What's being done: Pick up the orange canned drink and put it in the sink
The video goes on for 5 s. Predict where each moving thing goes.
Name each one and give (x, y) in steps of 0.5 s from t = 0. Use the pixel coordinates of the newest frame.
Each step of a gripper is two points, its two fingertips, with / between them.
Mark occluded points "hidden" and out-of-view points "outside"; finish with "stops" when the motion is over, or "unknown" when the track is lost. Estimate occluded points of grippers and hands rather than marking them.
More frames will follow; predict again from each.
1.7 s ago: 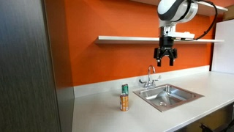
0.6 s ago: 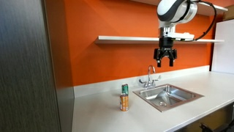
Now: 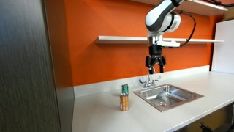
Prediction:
gripper: (161, 72)/(152, 74) (150, 76)/(142, 78) (144, 82)/(135, 85) (140, 88)/(131, 91) (134, 91)/(125, 95) (133, 92)/(124, 96) (133, 93)/(124, 97) (132, 94)/(123, 98) (130, 95)/(122, 99) stops

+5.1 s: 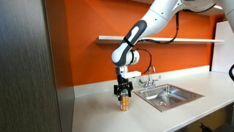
orange can: (124, 102) (124, 102) (124, 102) (125, 102) (125, 100) (124, 98) (128, 95) (133, 93) (140, 92) (149, 91) (156, 91)
gripper: (129, 97)/(120, 100) (129, 97)/(120, 101) (129, 97)/(120, 101) (128, 99)/(122, 102) (128, 99)/(122, 101) (128, 96)/(122, 98) (129, 94)/(123, 96) (135, 92)/(129, 94) (143, 90)/(137, 92) (153, 90)/(146, 91) (161, 90)/(154, 90)

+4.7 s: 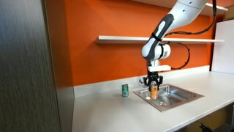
orange can: (154, 91) (158, 91) (162, 91) (163, 92) (161, 94) (160, 96) (158, 98) (157, 100) (157, 101) stops
gripper: (157, 90)/(150, 91) (164, 89)/(156, 90) (167, 90)/(160, 90) (167, 92)/(160, 93) (165, 94)/(158, 95) (163, 97)/(156, 97) (162, 99)/(155, 100) (161, 101)/(154, 101) (161, 103)/(154, 103) stops

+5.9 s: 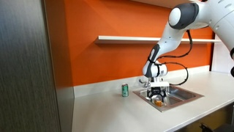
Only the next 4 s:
gripper: (162, 102)/(152, 103) (162, 99)/(151, 100) (161, 96)/(151, 96) (162, 94)/(153, 95) (161, 91)/(153, 94) (162, 90)/(154, 92) (163, 91)/(155, 94) (167, 94)/(158, 97) (169, 95)/(160, 97)

